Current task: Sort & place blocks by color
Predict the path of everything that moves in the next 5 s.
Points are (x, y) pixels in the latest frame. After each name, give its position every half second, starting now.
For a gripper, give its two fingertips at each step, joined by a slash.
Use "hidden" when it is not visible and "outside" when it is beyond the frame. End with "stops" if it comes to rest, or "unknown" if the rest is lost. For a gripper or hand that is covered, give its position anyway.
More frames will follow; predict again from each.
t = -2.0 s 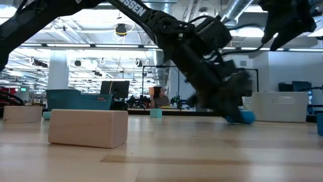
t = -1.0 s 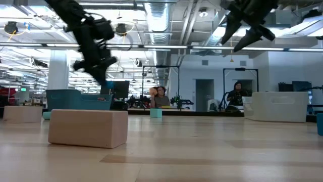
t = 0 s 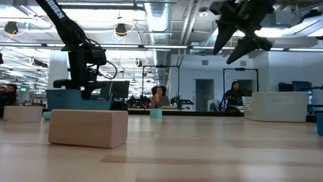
blue rectangular block: (321, 124) (321, 124) (321, 124) (321, 124) (321, 124) (321, 124) (320, 125) (318, 125) (290, 114) (206, 67) (177, 24)
robot's left gripper: (80, 106)/(85, 107) (84, 96)/(95, 94) (116, 69)/(124, 63) (125, 63)/(132, 57) (139, 49)/(144, 39) (145, 49)/(149, 38) (153, 44)/(157, 32) (153, 41)/(157, 28) (155, 36)/(158, 24) (158, 24)/(161, 12) (156, 9)/outside
robot's right gripper: (214, 54)/(228, 64) (229, 59)/(246, 68) (258, 59)/(271, 70) (312, 59)/(319, 70) outside outside outside outside/(316, 131) (314, 133)/(301, 131) (208, 73)/(212, 79) (173, 26)/(176, 35)

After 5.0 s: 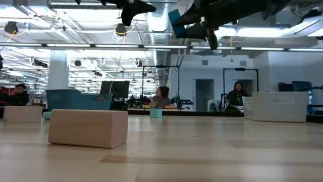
blue rectangular block: (177, 24) (175, 13) (174, 11) (173, 11) (171, 13) (142, 43) (106, 81) (94, 93) (89, 98) hidden hidden
robot's left gripper: (156, 9)/outside (166, 11)/outside (180, 11)/outside (177, 5)/outside (175, 8)/(173, 1) (144, 56)/(145, 54) (107, 85)/(110, 84) (94, 90)/(98, 90) (91, 101)/(94, 101) (87, 102)/(93, 102) (88, 98)/(96, 98)
robot's right gripper: (173, 26)/(176, 35) (170, 14)/(172, 23) (169, 11)/(171, 21) (169, 12)/(171, 21) (169, 14)/(172, 23) (175, 43)/(182, 56) (174, 41)/(182, 55) (175, 42)/(184, 56) (176, 61)/(187, 75) (164, 47)/(171, 63) (163, 46)/(170, 64)

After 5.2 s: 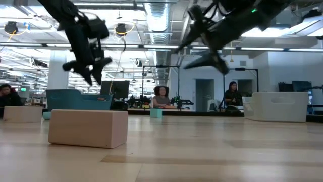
robot's left gripper: (92, 86)/(100, 86) (141, 34)/(144, 28) (131, 24)/(135, 17) (100, 30)/(102, 25) (64, 35)/(63, 29) (40, 11)/(35, 1) outside outside outside (96, 17)/outside (131, 97)/(103, 84)
robot's right gripper: (174, 52)/(184, 69) (194, 60)/(205, 75) (201, 66)/(206, 77) (162, 40)/(170, 63) (90, 48)/(121, 75) (27, 47)/(76, 76) (17, 43)/(62, 79) outside (35, 2)/(77, 36) outside/(191, 21) outside/(221, 7)

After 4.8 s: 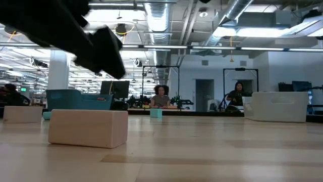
pink rectangular block: (88, 128) (89, 128) (108, 122) (98, 122) (100, 122) (101, 122) (103, 121) (102, 121) (102, 122) (90, 119) (78, 85)
robot's left gripper: (123, 74)/(92, 52) (130, 113)/(110, 107) (125, 115)/(124, 115) (106, 60)/(106, 60) (108, 15)/(108, 15) (111, 98)/(114, 87) (116, 107)/(119, 98) (102, 101)/(115, 89) (99, 115)/(120, 100) (92, 132)/(107, 124) (86, 94)/(88, 91)
robot's right gripper: outside/(208, 6) outside/(244, 2) (226, 7)/(240, 13) (219, 25)/(230, 24) (228, 14)/(244, 25) outside (278, 23)/(297, 35) (258, 82)/(276, 94) (224, 84)/(239, 96) (228, 82)/(243, 95) (181, 64)/(195, 79)

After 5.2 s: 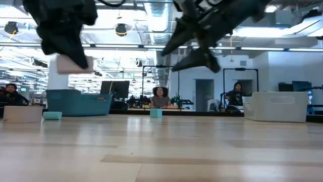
pink rectangular block: (75, 64) (1, 19) hidden hidden hidden hidden hidden hidden hidden hidden hidden
robot's left gripper: (84, 71)/(86, 68) outside outside outside outside outside (49, 43)/(43, 32) (70, 72)/(71, 65) (40, 98)/(37, 95) (24, 116)/(15, 117) (27, 120)/(24, 120)
robot's right gripper: (162, 55)/(172, 71) (157, 59)/(164, 73) (148, 37)/(153, 50) (153, 16)/(157, 27) (158, 3)/(164, 13) (166, 22)/(171, 32) (164, 36)/(169, 45) (162, 33)/(164, 39) (167, 50)/(168, 56) (181, 62)/(181, 69) (164, 44)/(165, 52)

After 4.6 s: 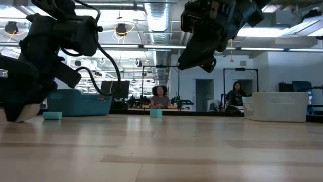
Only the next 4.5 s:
pink half-round block: (18, 113) (30, 111) (54, 90) (53, 40) hidden hidden hidden hidden hidden hidden
robot's left gripper: (19, 119)/(10, 120) (32, 120)/(29, 120) (62, 100)/(60, 99) (70, 56)/(68, 53) outside outside outside outside outside (23, 8)/outside
robot's right gripper: (180, 62)/(180, 68) (158, 36)/(159, 44) (152, 27)/(153, 35) (142, 16)/(143, 23) outside outside outside (110, 17)/(111, 17) (107, 4)/(108, 5) (142, 24)/(143, 25)

